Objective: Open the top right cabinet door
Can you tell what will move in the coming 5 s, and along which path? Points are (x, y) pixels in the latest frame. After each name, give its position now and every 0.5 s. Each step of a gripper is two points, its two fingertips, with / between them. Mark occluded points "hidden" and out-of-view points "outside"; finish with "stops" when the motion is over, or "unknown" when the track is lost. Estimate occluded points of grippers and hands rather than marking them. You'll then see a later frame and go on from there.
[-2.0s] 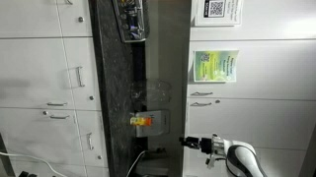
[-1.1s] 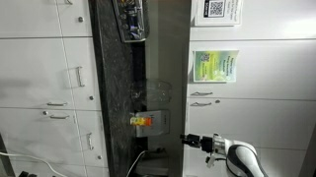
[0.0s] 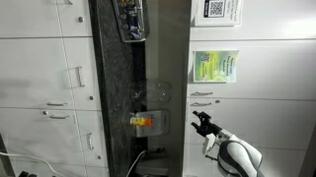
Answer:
gripper: (192, 123)/(194, 113) (200, 119)/(202, 109) (211, 115)/(213, 104) (211, 109)/(213, 97) (205, 108)/(206, 97) (206, 108)/(206, 96) (208, 106)/(208, 95) (208, 107)/(208, 96) (207, 107)/(207, 98) (208, 105)/(208, 103) (209, 106)/(209, 105)

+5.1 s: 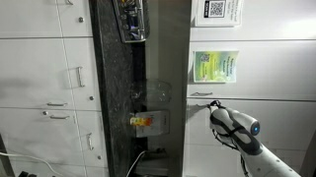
white cabinet door with metal handle: (250, 123) (250, 125) (250, 126) (250, 127) (251, 129) (251, 130) (251, 131) (251, 132) (252, 138) (252, 144) (253, 147)
gripper: (209, 107)/(209, 105) (210, 109)/(210, 108) (211, 112)/(211, 111) (212, 115)/(212, 114) (213, 119)/(213, 117) (214, 122)/(214, 120) (214, 122)/(214, 121) (215, 125)/(215, 124) (216, 133)/(216, 131) (218, 149)/(218, 147) (219, 162)/(219, 158)

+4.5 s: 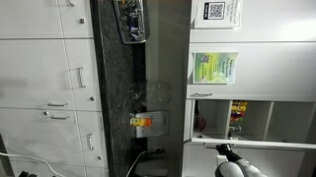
white cabinet door with metal handle: (252, 144) (253, 147) (253, 150) (253, 152) (253, 156) (253, 159) (253, 161) (253, 162) stops
gripper: (218, 148)/(218, 146) (219, 162)/(219, 158) (220, 171)/(219, 158) (220, 173)/(219, 159) (219, 175)/(219, 163) outside/(219, 170) outside/(219, 171) outside/(218, 173) outside/(220, 175) outside/(222, 175) outside

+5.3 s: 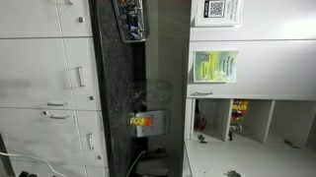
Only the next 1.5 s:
gripper: outside outside outside outside/(248, 172)

